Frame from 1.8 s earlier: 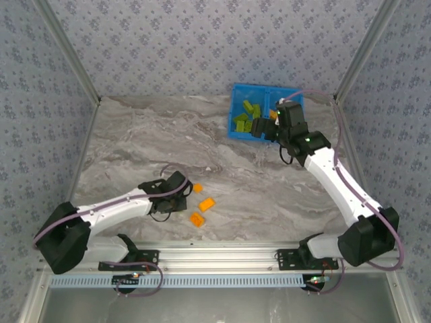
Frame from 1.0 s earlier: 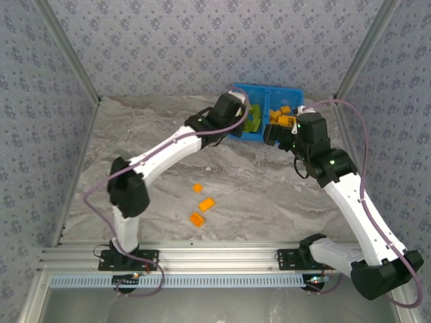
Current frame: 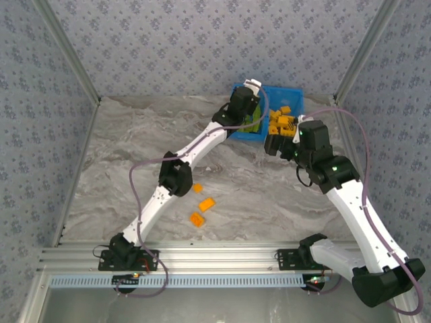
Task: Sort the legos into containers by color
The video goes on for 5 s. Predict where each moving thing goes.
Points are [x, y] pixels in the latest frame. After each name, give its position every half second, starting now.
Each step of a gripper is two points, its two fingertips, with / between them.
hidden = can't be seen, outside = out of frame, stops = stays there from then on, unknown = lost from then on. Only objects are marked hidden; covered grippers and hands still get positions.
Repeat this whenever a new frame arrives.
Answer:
small orange lego brick: [197, 188] [197, 188] [197, 188] hidden hidden hidden hidden hidden [286, 114] hidden hidden
robot's left gripper: [241, 90]/[253, 95] [222, 70]/[239, 73] [172, 135]/[193, 140] [137, 177]/[163, 177] [132, 185]/[158, 182] [144, 184]/[168, 183] [168, 184]/[188, 185] [186, 188]/[206, 192] [192, 186]/[213, 194] [198, 197]/[215, 211] [206, 204]/[209, 206]
robot's right gripper: [270, 140]/[296, 144] [257, 150]/[282, 151] [205, 185]/[225, 174] [193, 193]/[208, 183] [197, 189]/[204, 185] [227, 150]/[235, 149] [282, 119]/[289, 121] [280, 102]/[290, 105] [276, 109]/[292, 115] [264, 122]/[287, 127] [263, 122]/[286, 127]

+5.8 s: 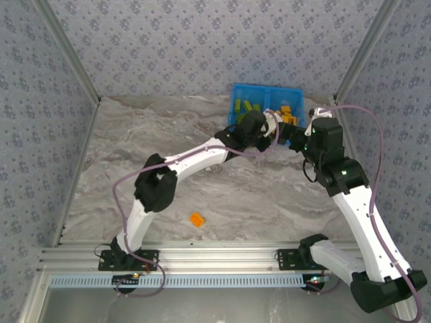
chunky orange lego brick: [197, 219] [197, 219] [197, 219] [197, 219] [196, 219] [196, 219] [201, 208] [216, 182] hidden [285, 108] [285, 108]
robot's left gripper: [270, 131]/[272, 134] [283, 109]/[285, 112] [276, 109]/[284, 118] [266, 94]/[277, 102] [192, 136]/[206, 141] [143, 175]/[168, 175] [139, 185]/[165, 184] [146, 184]/[171, 184] [185, 181]/[204, 192] [194, 183]/[211, 199] [187, 179]/[207, 194]
robot's right gripper: [282, 126]/[308, 133] [296, 133]/[323, 143] [302, 137]/[329, 147] [292, 140]/[319, 147] [219, 187]/[238, 172] [198, 227]/[212, 208] [195, 223]/[203, 213] [205, 209]/[210, 204] [250, 144]/[256, 144] [280, 102]/[286, 105] [279, 100]/[290, 106]

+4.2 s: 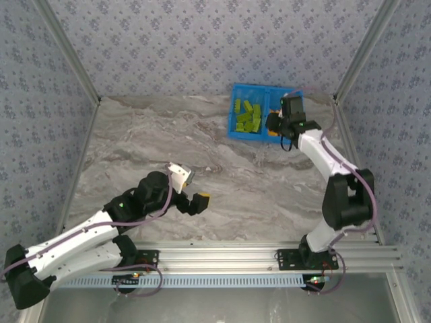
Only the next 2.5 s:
robot's left gripper: [191, 182]/[209, 195] [193, 182]/[211, 198] [185, 178]/[205, 193] [148, 155]/[175, 160] [112, 168]/[138, 165] [116, 164]/[140, 161]
robot's right gripper: [270, 121]/[276, 123] [283, 99]/[288, 102] [279, 101]/[290, 106] [287, 113]/[306, 121] [300, 150]/[324, 158] [294, 155]/[317, 159]

